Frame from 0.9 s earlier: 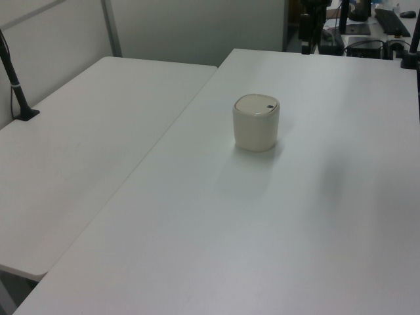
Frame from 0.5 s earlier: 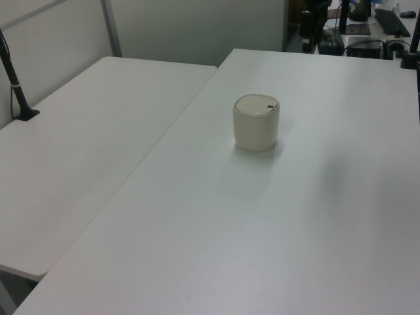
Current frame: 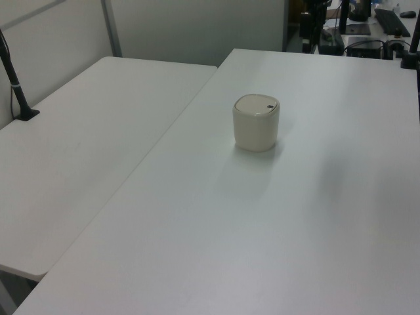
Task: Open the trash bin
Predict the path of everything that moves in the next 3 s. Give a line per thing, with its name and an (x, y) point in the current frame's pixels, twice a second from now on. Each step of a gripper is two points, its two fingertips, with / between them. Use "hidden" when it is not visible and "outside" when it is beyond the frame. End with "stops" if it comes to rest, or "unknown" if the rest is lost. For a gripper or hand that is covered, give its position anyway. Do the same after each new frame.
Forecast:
gripper: (314, 44)/(305, 52) (290, 49)/(288, 51) (268, 72)/(268, 72) (264, 98)/(264, 98) (264, 109)/(264, 109) (271, 93)/(271, 93) (308, 56)/(304, 61)

